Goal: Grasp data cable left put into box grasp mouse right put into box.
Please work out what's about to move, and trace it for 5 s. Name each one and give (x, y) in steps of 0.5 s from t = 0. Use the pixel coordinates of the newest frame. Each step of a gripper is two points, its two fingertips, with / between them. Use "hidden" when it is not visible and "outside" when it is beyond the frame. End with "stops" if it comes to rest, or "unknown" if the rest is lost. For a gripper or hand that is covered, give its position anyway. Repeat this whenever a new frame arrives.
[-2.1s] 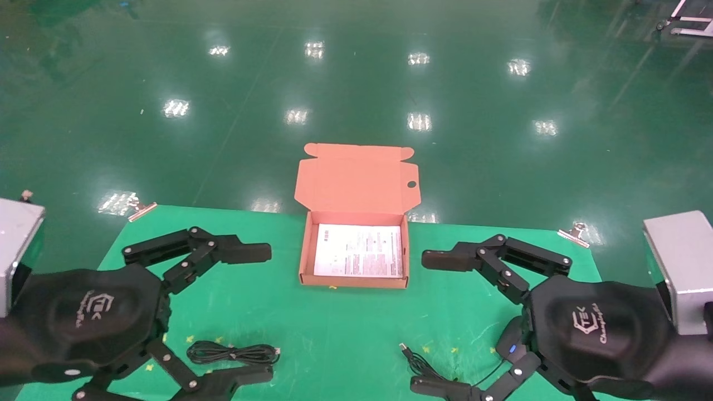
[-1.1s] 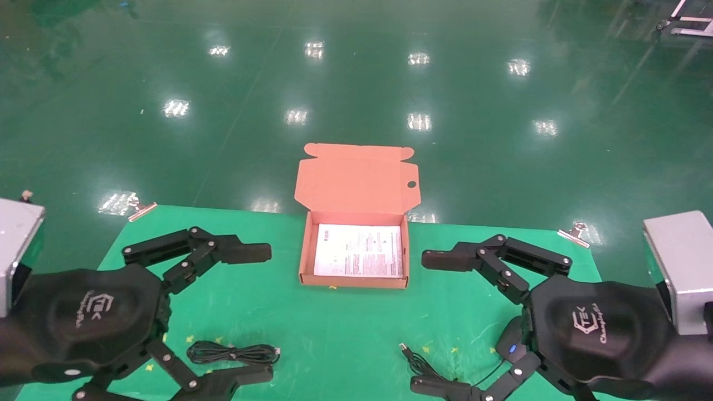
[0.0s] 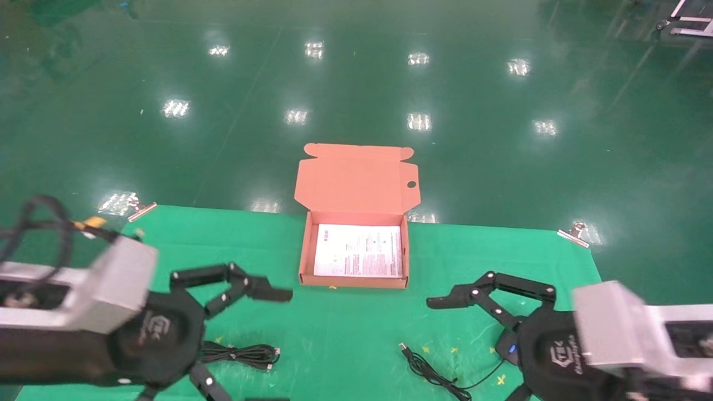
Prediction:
coiled black data cable: (233, 353) (233, 353) (233, 353) (233, 353) (233, 353) (233, 353) (233, 353) (233, 353) (233, 354) (225, 351) (226, 281)
robot's left gripper: (278, 390)/(282, 302) outside/(280, 343) outside/(245, 355) (230, 394)/(241, 345) (244, 382)/(249, 337) (242, 381)/(243, 338) (238, 378)/(235, 338) (239, 376)/(236, 340) (241, 371)/(239, 347) (240, 363)/(240, 354) (212, 290)/(211, 284)
robot's right gripper: outside/(435, 311) outside/(441, 352) outside/(463, 364) outside/(459, 361) (457, 395)/(445, 348) (446, 393)/(437, 347) (444, 388)/(436, 344) (442, 386)/(435, 347) (439, 379)/(435, 356) (438, 371)/(436, 363) (446, 270)/(446, 266)

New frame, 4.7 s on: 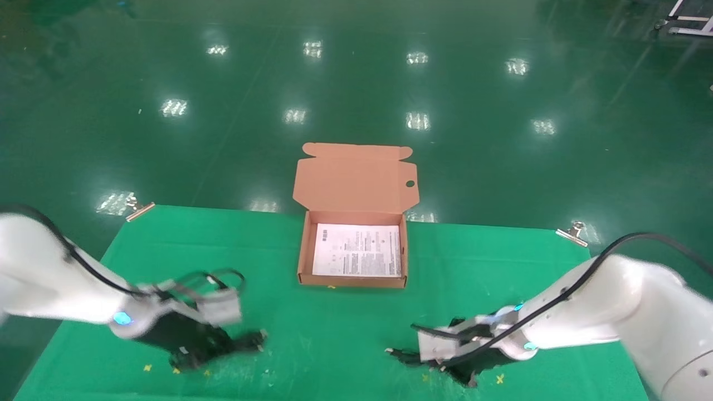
coiled black data cable: (219, 349) (230, 235) (242, 132) (237, 130) (207, 154) (201, 159) (202, 159) (202, 159) (202, 159) (210, 165) (241, 183)
black wired mouse: hidden hidden (367, 149) (355, 127) (366, 187) (338, 210) (324, 232) (331, 241) (337, 246) (338, 250) (336, 254)
robot's left gripper: (232, 350)/(231, 344) (214, 235)/(214, 230) (248, 145)/(247, 140) (247, 133)/(246, 127) (213, 159)/(212, 154) (202, 165)/(202, 160) (202, 166)/(201, 161) (202, 166)/(201, 161) (202, 166)/(201, 161) (206, 168)/(205, 163) (251, 189)/(251, 184)
robot's right gripper: (442, 351)/(441, 346) (430, 201)/(430, 196) (358, 82)/(358, 76) (347, 63)/(348, 57) (344, 111)/(344, 106) (322, 158)/(323, 153) (310, 186)/(310, 181) (341, 212)/(342, 208) (353, 231)/(354, 227) (356, 240)/(357, 235) (377, 224)/(381, 210)

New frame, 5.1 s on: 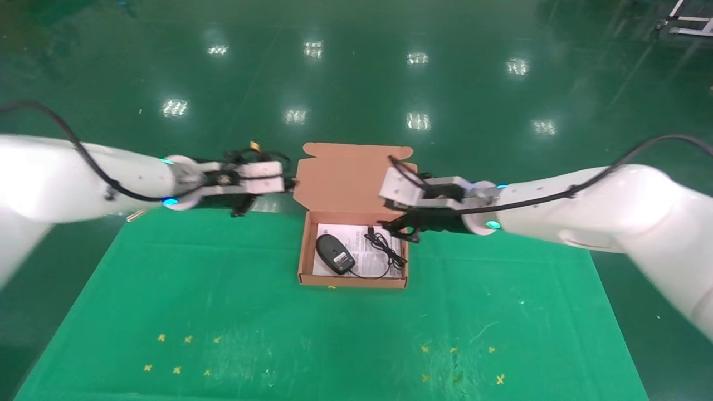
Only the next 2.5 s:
coiled black data cable: (252, 188) (317, 211) (351, 239) (350, 255) (350, 267) (350, 271)
robot's left gripper: (262, 193)/(262, 188) (315, 210)/(316, 206) (347, 234)/(348, 229) (353, 254)/(353, 249) (339, 241)/(340, 229) (329, 211)/(326, 182)
robot's right gripper: (384, 221)/(389, 205) (424, 225)/(433, 193) (464, 230)/(478, 188) (478, 232)/(493, 187) (479, 224)/(494, 179) (487, 222)/(497, 173)

